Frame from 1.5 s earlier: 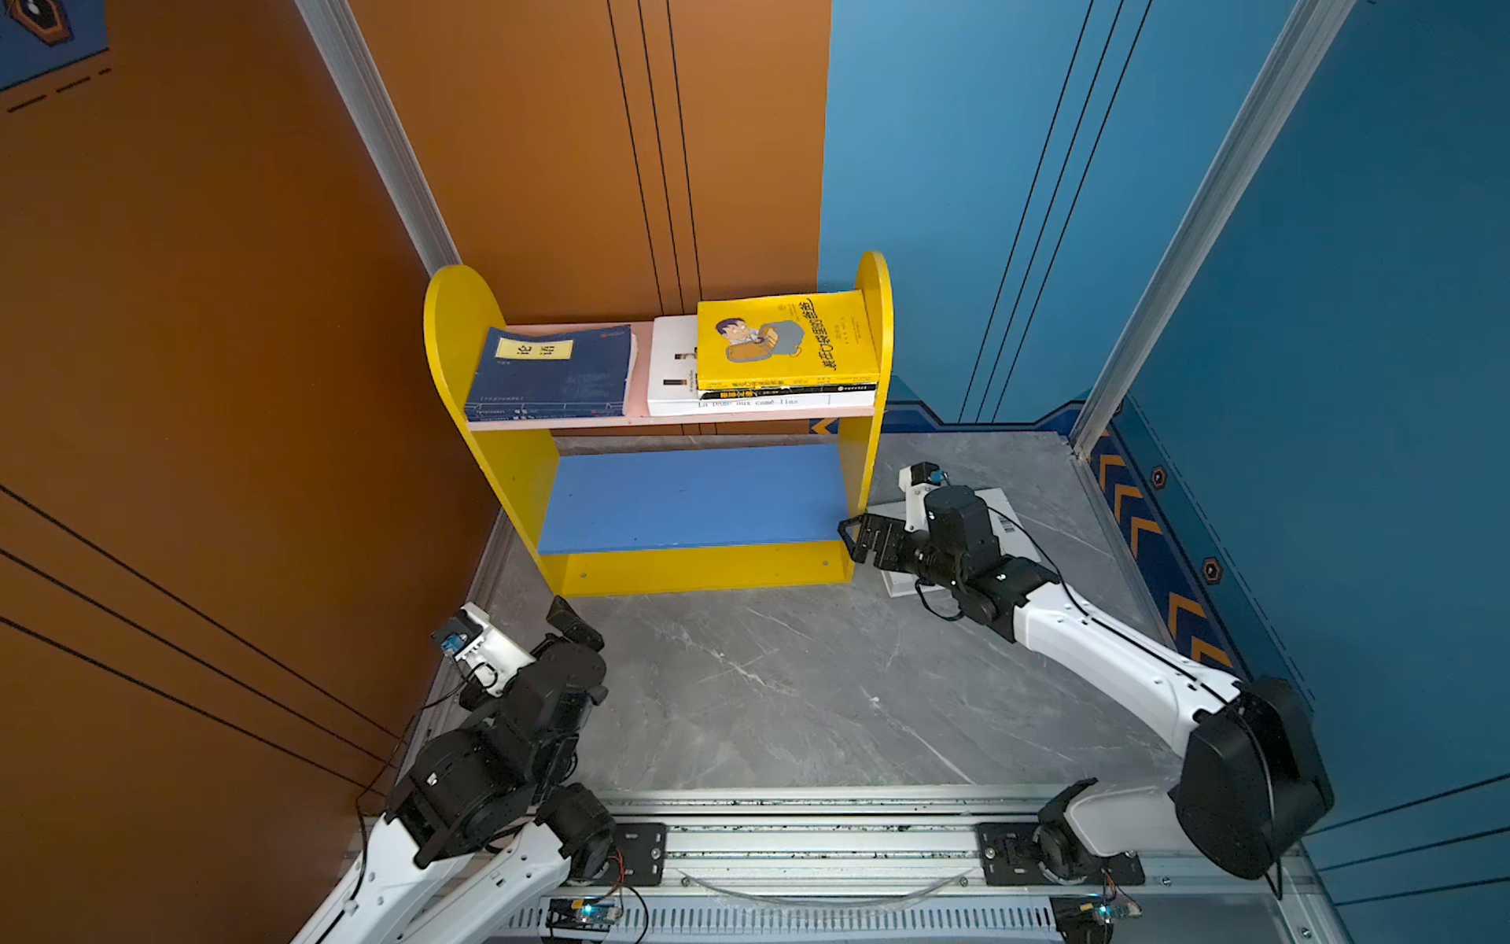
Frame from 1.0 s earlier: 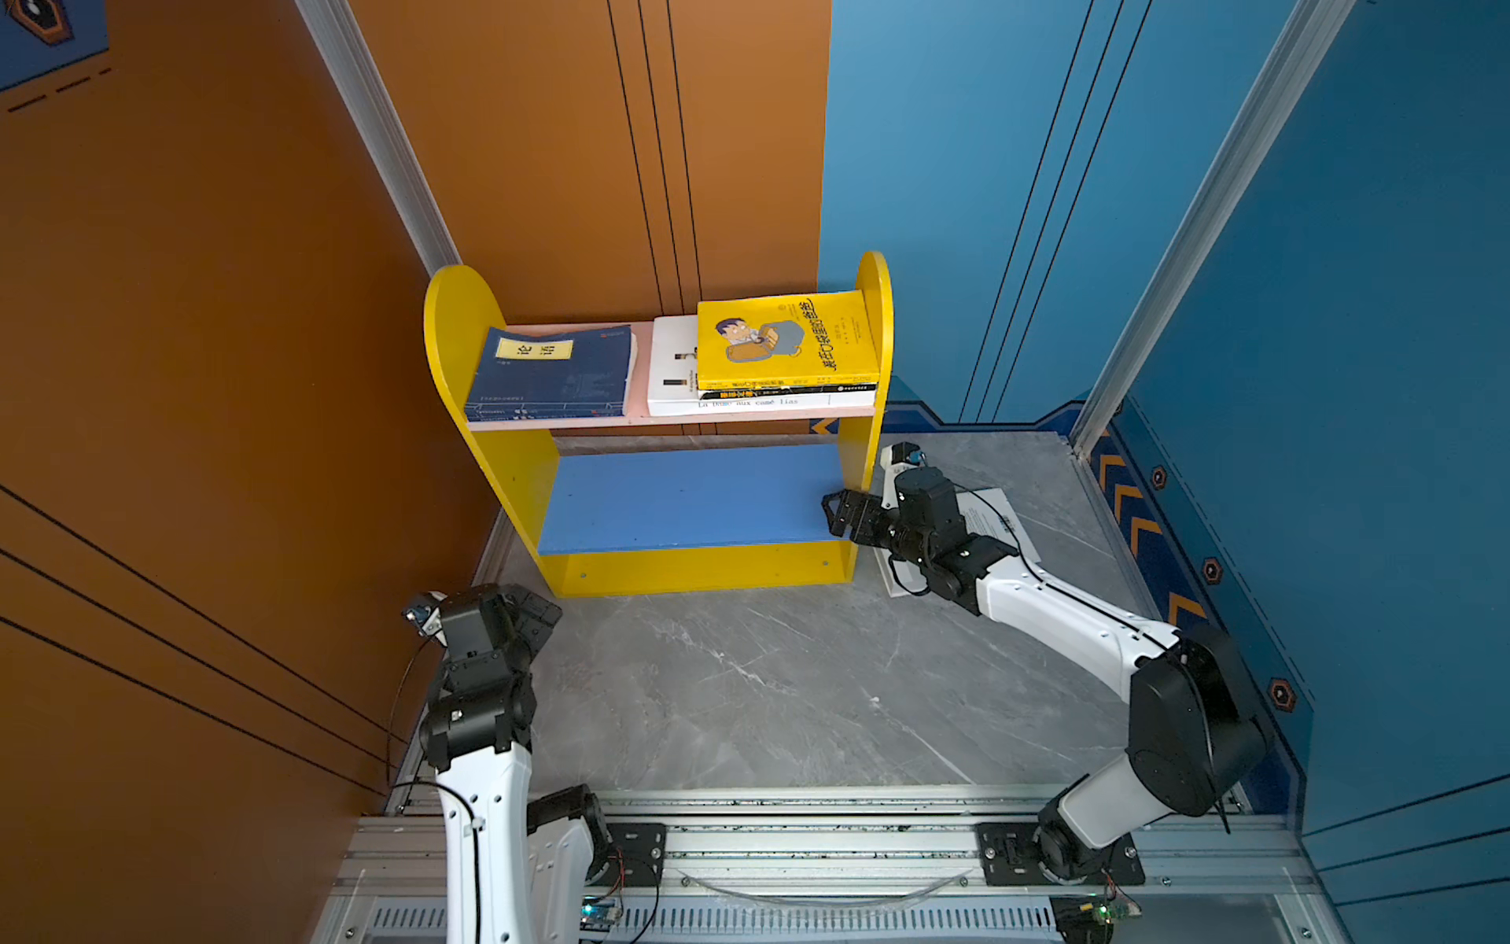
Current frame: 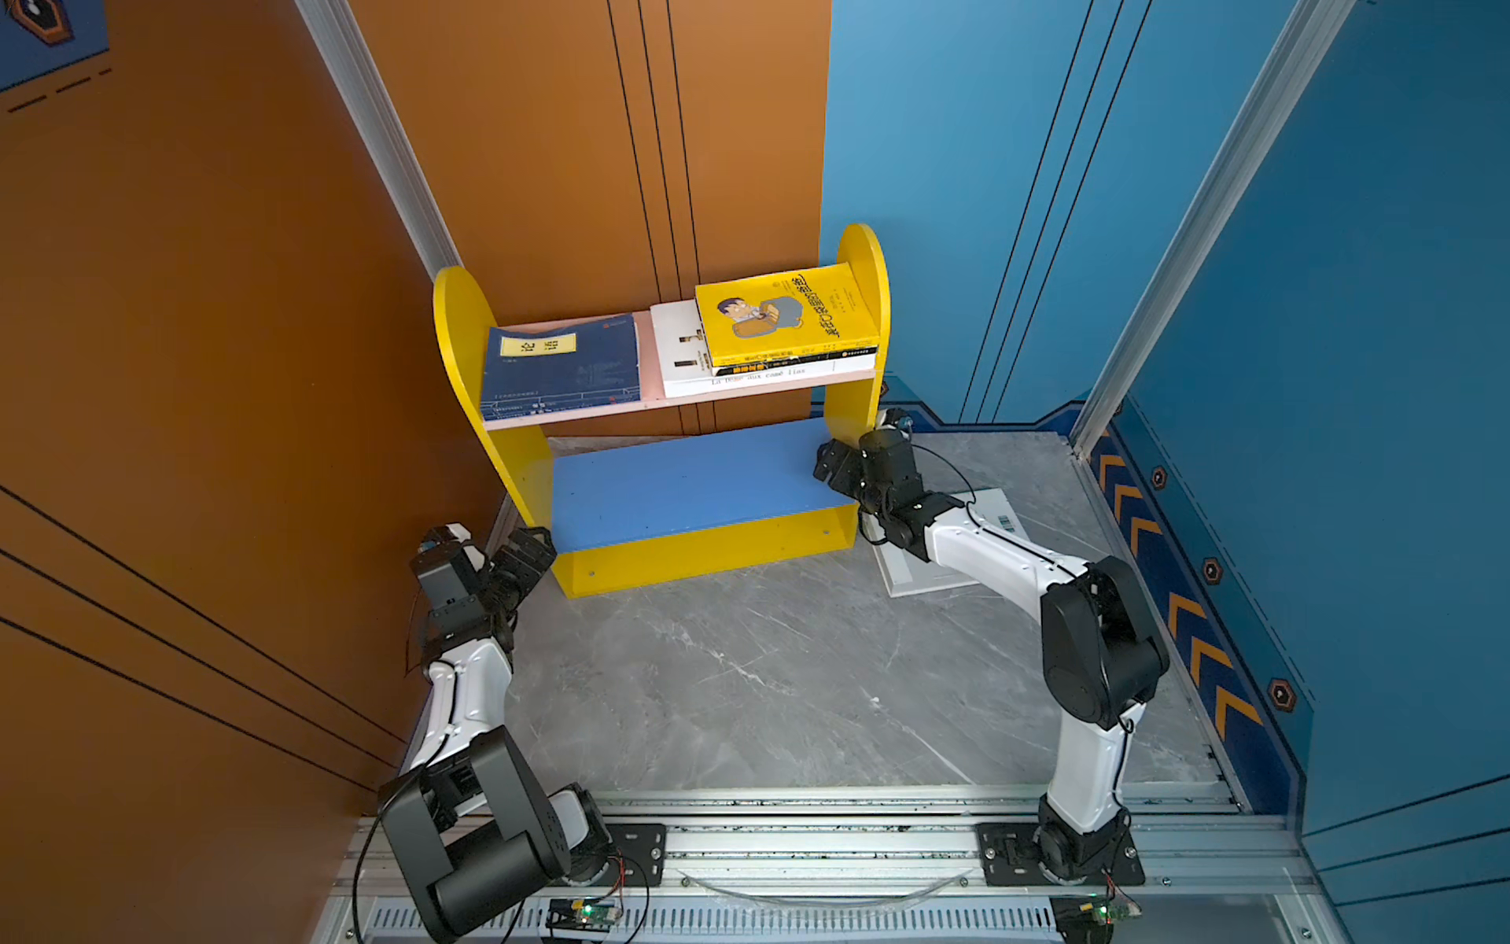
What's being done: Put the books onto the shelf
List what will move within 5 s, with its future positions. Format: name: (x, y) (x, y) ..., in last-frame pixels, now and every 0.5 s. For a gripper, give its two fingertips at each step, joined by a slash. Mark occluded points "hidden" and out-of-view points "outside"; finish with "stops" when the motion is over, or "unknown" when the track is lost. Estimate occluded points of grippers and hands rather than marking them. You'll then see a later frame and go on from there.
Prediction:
white LOVER book: (951, 540) (951, 540) (951, 540) (950, 541) (946, 542) (942, 543) (940, 545) (939, 562) (902, 592) (879, 610) (878, 614)
robot's left gripper: (512, 573)/(544, 531) (523, 567)/(561, 525) (587, 619)/(625, 581) (722, 631)/(779, 615) (800, 584)/(852, 566) (858, 567)/(904, 544) (870, 580)/(914, 555) (867, 601)/(914, 580) (803, 611)/(856, 584) (745, 635)/(796, 603) (783, 647)/(833, 618)
robot's right gripper: (820, 448)/(864, 468) (843, 448)/(887, 467) (985, 444)/(1029, 476) (1026, 458)/(1061, 494) (992, 485)/(1023, 518) (986, 495)/(1017, 527) (982, 509)/(1013, 541) (986, 522)/(1022, 554) (929, 601)/(974, 628) (893, 624)/(945, 642) (912, 557)/(960, 581)

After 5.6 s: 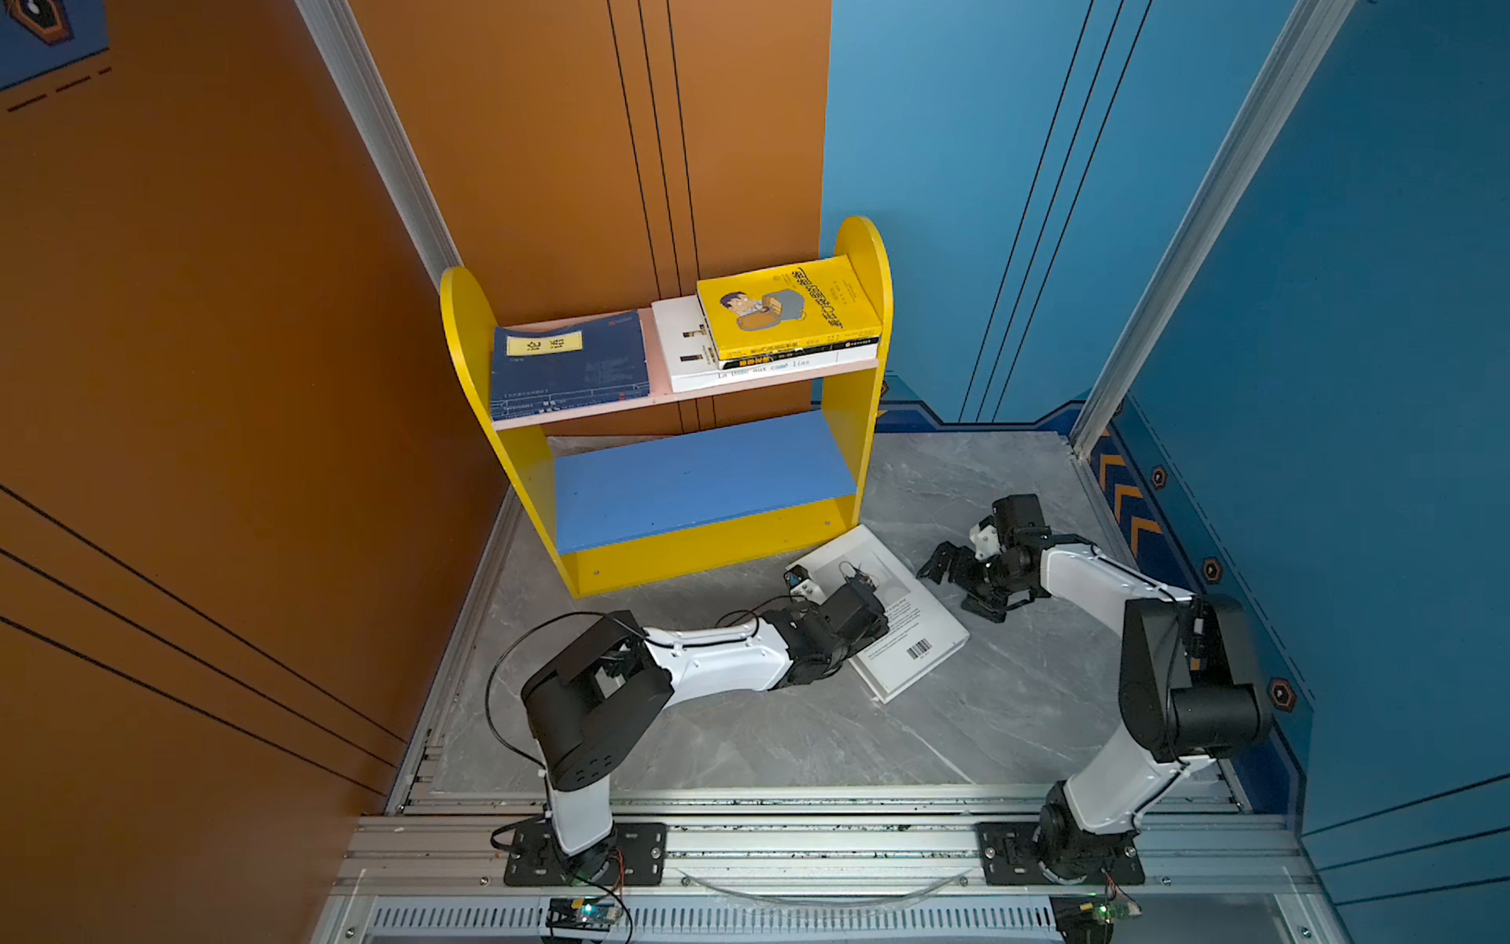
white LOVER book: (878, 614) (868, 607) (845, 603) (825, 603) (840, 613) (847, 616) (847, 616) (847, 616) (856, 608) (864, 600) (873, 592)
robot's left gripper: (827, 643)/(874, 612) (831, 644)/(868, 608) (822, 643)/(845, 604) (800, 650)/(816, 607) (773, 663)/(803, 620) (768, 651)/(813, 621) (760, 662)/(799, 641) (757, 673)/(797, 653) (751, 674)/(790, 653) (793, 654)/(831, 627) (783, 675)/(825, 648)
robot's right gripper: (919, 575)/(962, 604) (898, 585)/(933, 616) (872, 558)/(900, 585) (836, 572)/(869, 594) (810, 598)/(848, 616) (887, 586)/(931, 607) (887, 615)/(930, 638) (879, 621)/(920, 643) (867, 599)/(900, 626) (816, 596)/(842, 615) (873, 532)/(907, 553)

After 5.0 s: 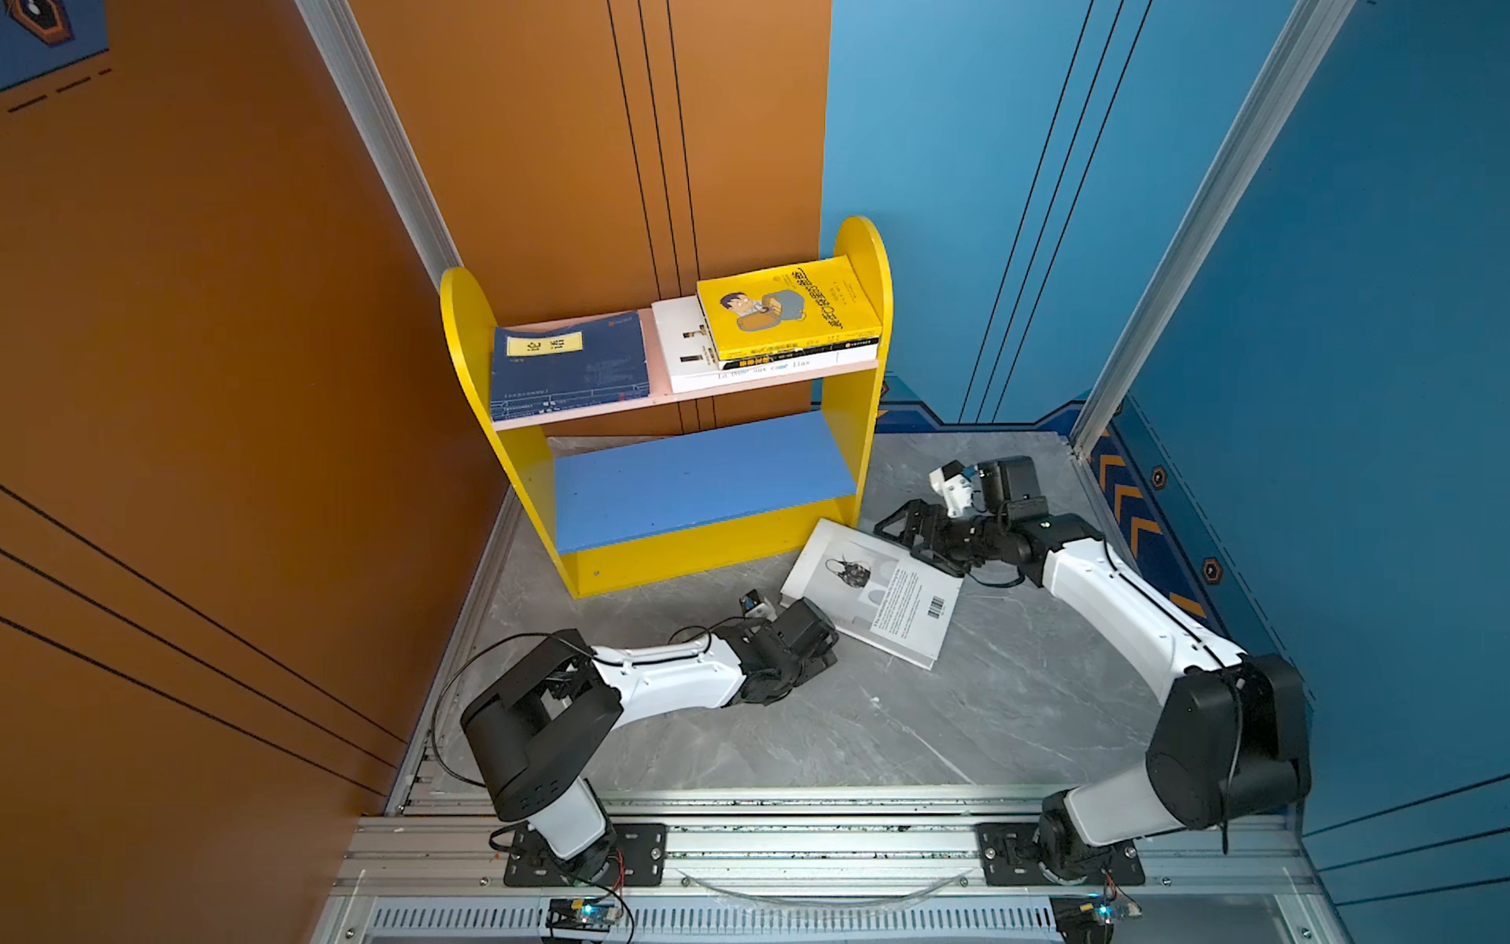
white LOVER book: (873, 592) (864, 596) (855, 600) (845, 598) (833, 591) (823, 593) (826, 607) (835, 611) (845, 597) (821, 583) (790, 604)
robot's left gripper: (783, 674)/(825, 648) (789, 673)/(833, 642) (787, 657)/(829, 626) (752, 651)/(795, 620) (744, 650)/(786, 619) (734, 653)/(777, 623) (759, 645)/(797, 612) (777, 642)/(810, 606) (762, 641)/(797, 603) (742, 614)/(772, 569) (730, 614)/(758, 563)
robot's right gripper: (873, 532)/(907, 553) (899, 529)/(938, 547) (882, 551)/(914, 570) (863, 586)/(890, 606) (860, 555)/(888, 580) (836, 556)/(872, 570) (817, 637)/(847, 639) (824, 646)/(854, 646) (853, 618)/(871, 613) (848, 614)/(864, 598) (828, 642)/(840, 622)

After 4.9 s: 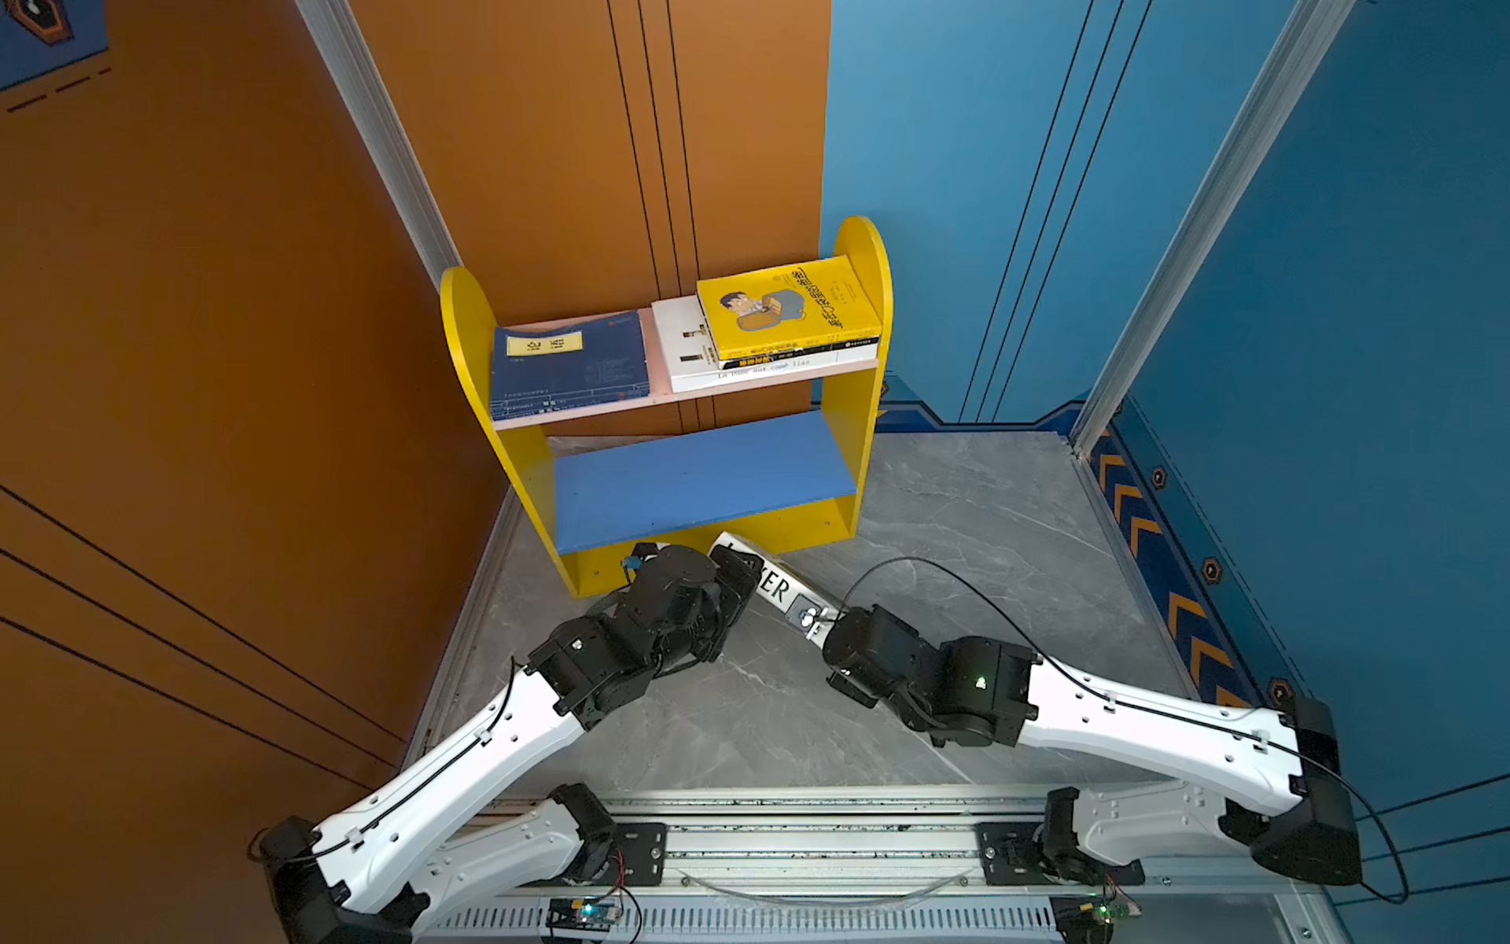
white LOVER book: (790, 602) (790, 614) (765, 586) (739, 558) (746, 527) (743, 492) (757, 468) stops
robot's left gripper: (731, 611)/(759, 560) (731, 618)/(751, 576) (721, 627)/(730, 605) (690, 596)/(694, 579) (708, 539)/(716, 527) (699, 502)/(705, 490) (728, 481)/(732, 469) (737, 476)/(742, 463) (738, 474)/(747, 445) (734, 483)/(753, 431) (735, 523)/(759, 471)
robot's right gripper: (832, 637)/(845, 617) (816, 651)/(825, 630) (794, 670)/(806, 640) (792, 655)/(839, 592) (931, 490)/(987, 500) (933, 469)/(974, 496) (903, 471)/(940, 499) (903, 468)/(942, 496) (898, 470)/(937, 498) (883, 476)/(922, 503) (879, 481)/(918, 507)

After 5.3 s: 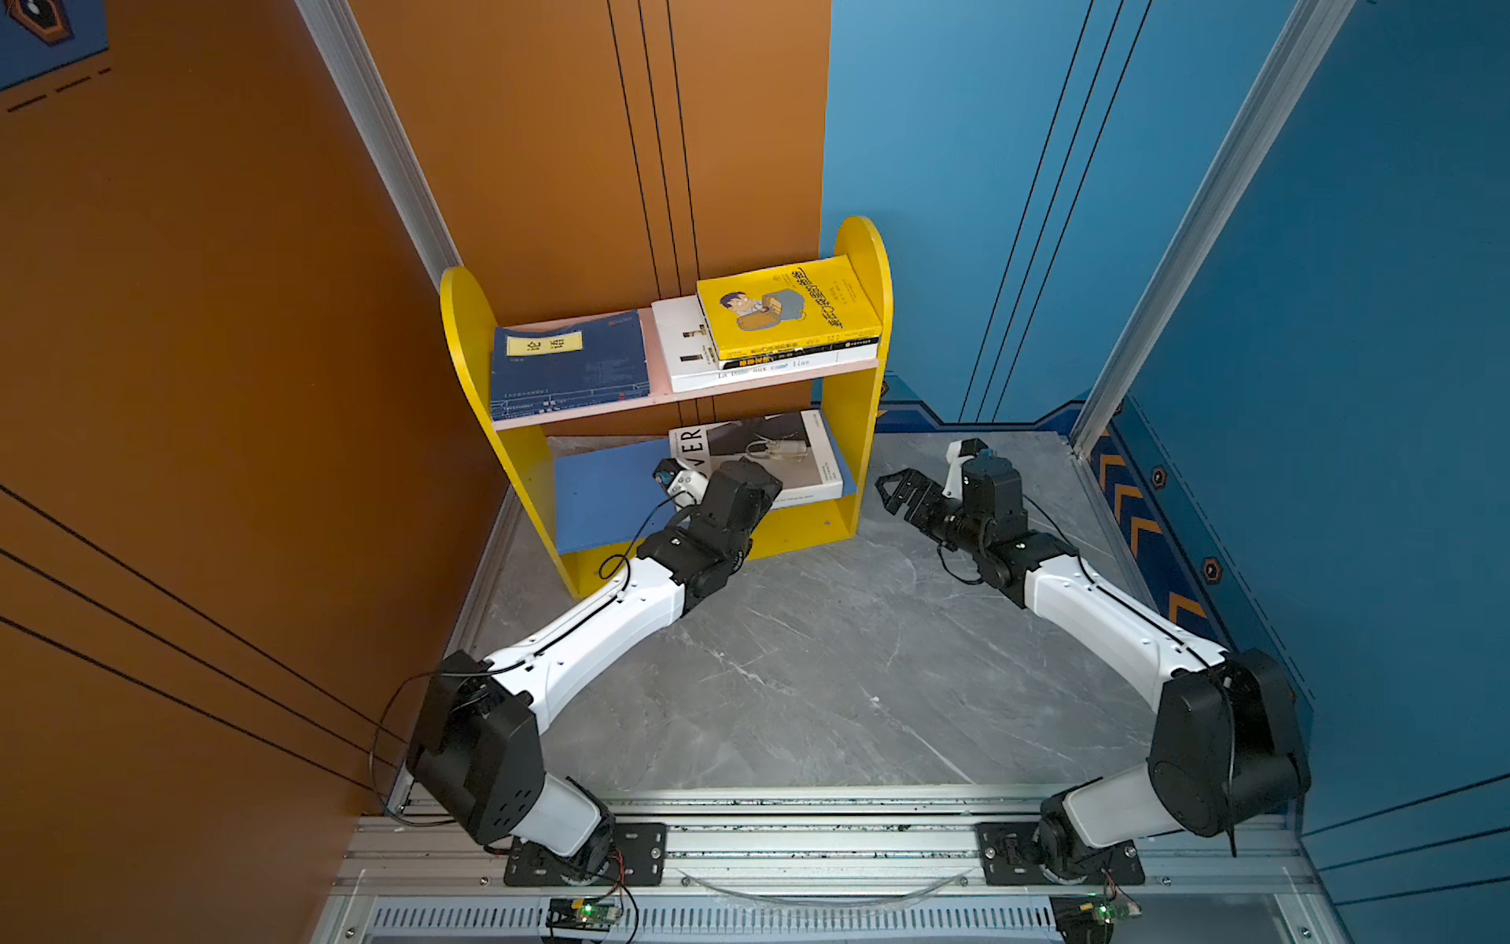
robot's left gripper: (725, 514)/(758, 467) (654, 504)/(704, 472) (666, 502)/(715, 479) (698, 483)/(741, 459) (698, 483)/(739, 455) (691, 483)/(729, 451) (679, 491)/(715, 456) (701, 496)/(735, 465) (701, 491)/(739, 463) (660, 501)/(703, 468) (680, 496)/(721, 463)
robot's right gripper: (879, 481)/(918, 507) (870, 469)/(910, 494) (858, 467)/(899, 491) (846, 462)/(888, 481) (843, 464)/(880, 481) (836, 468)/(872, 482) (844, 464)/(880, 480) (845, 464)/(880, 480) (844, 464)/(884, 481) (879, 427)/(919, 447) (880, 469)/(923, 488)

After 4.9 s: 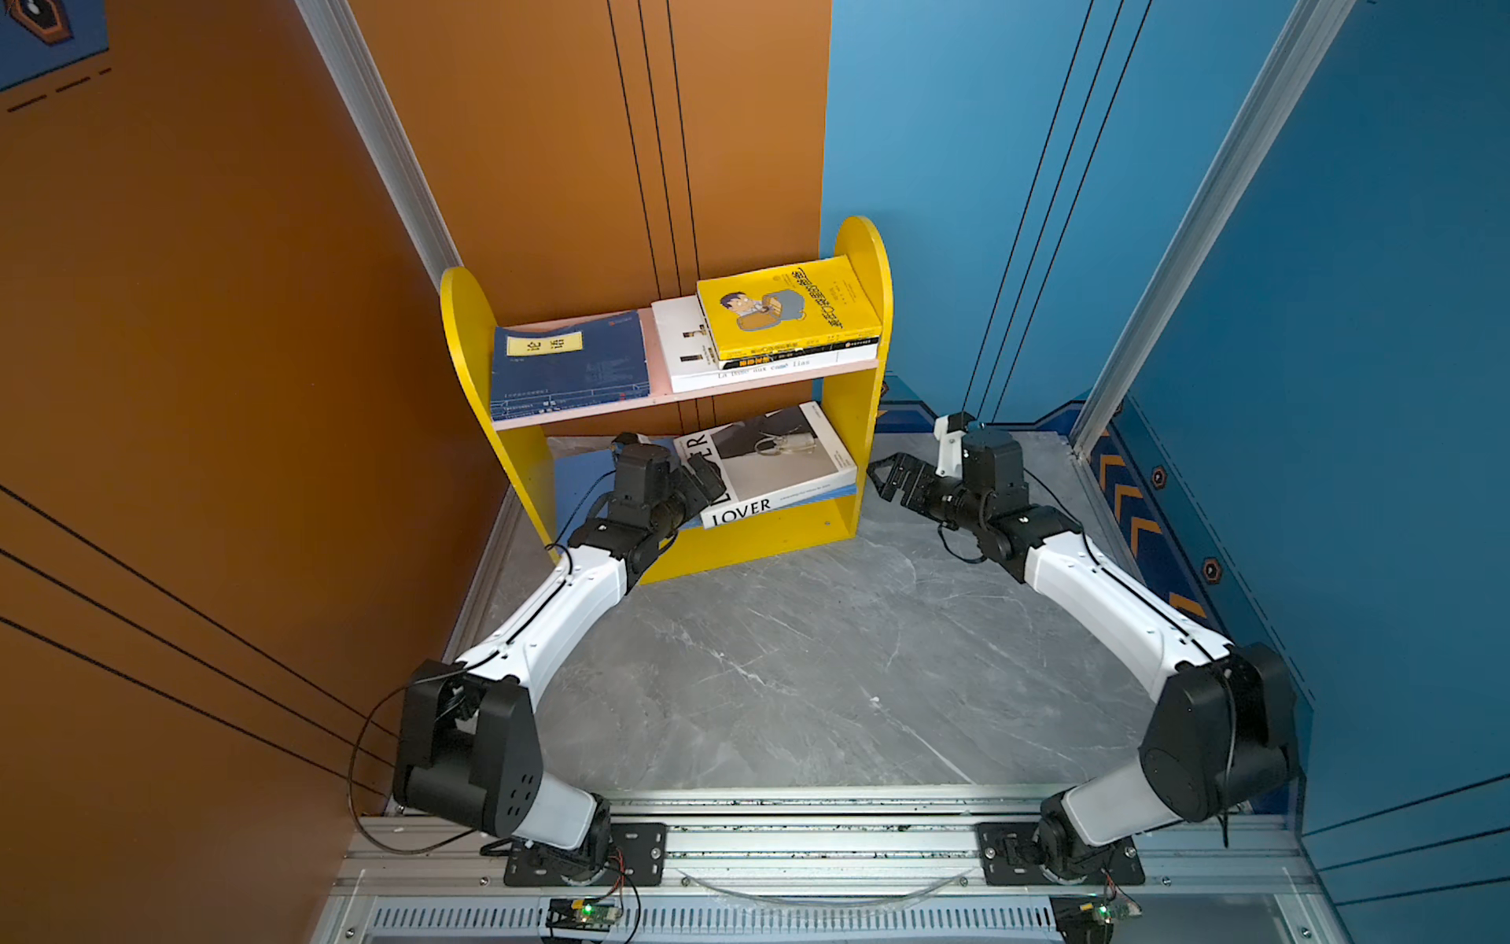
robot's left gripper: (673, 501)/(715, 468) (695, 486)/(735, 455) (693, 480)/(730, 450) (662, 484)/(700, 452) (627, 544)/(682, 528) (569, 602)/(631, 593) (577, 598)/(635, 590) (579, 573)/(636, 565) stops
robot's right gripper: (870, 467)/(912, 486) (929, 485)/(979, 507) (946, 503)/(997, 528) (953, 505)/(1005, 532) (1001, 528)/(1059, 562) (1034, 563)/(1094, 605) (1064, 571)/(1129, 616) (1042, 585)/(1110, 614) (1004, 580)/(1067, 596) (993, 561)/(1054, 573) (989, 560)/(1049, 571)

